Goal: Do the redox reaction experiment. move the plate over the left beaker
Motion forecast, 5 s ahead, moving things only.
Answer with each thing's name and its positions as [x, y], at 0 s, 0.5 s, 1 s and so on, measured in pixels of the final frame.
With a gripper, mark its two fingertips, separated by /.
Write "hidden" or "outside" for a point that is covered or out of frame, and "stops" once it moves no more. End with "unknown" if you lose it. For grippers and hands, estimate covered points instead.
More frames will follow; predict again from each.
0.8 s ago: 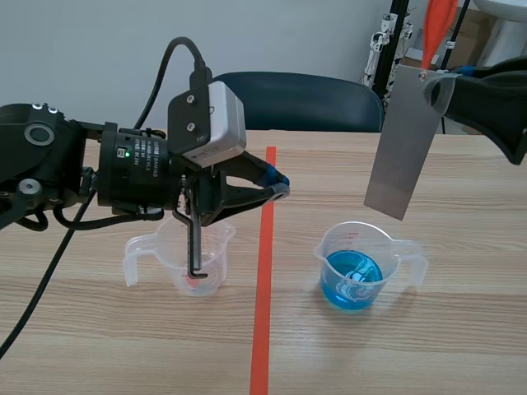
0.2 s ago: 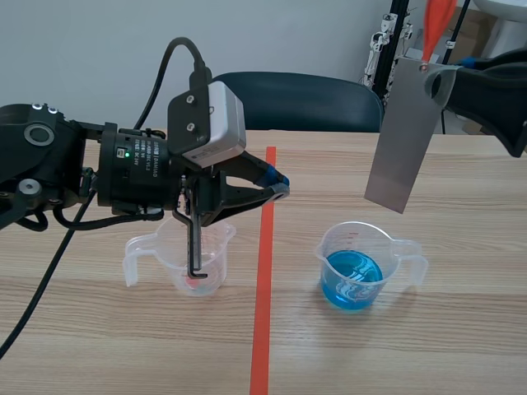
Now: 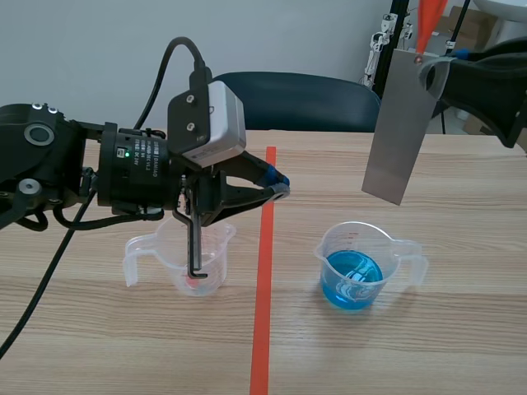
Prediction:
metal plate with red clip: [400, 123] [376, 126] [323, 122] [269, 118] [216, 115] [187, 137] [168, 136] [146, 146] stops
robot's left gripper: [284, 184]/[284, 184] [243, 191]/[243, 191] [185, 198]/[197, 230] [127, 222]/[156, 291] [68, 277]/[118, 338] [40, 320]/[126, 375] [4, 366]/[99, 393] [2, 364]/[95, 387] outside/[89, 388] [2, 354]/[93, 392] [2, 354]/[93, 392]
robot's right gripper: [436, 70]/[437, 70] [401, 73]/[402, 73] [341, 75]/[341, 75] [272, 72]/[273, 71] [217, 68]/[218, 68] [191, 94]/[191, 94] [168, 82]/[169, 81] [145, 96]/[146, 96] stops

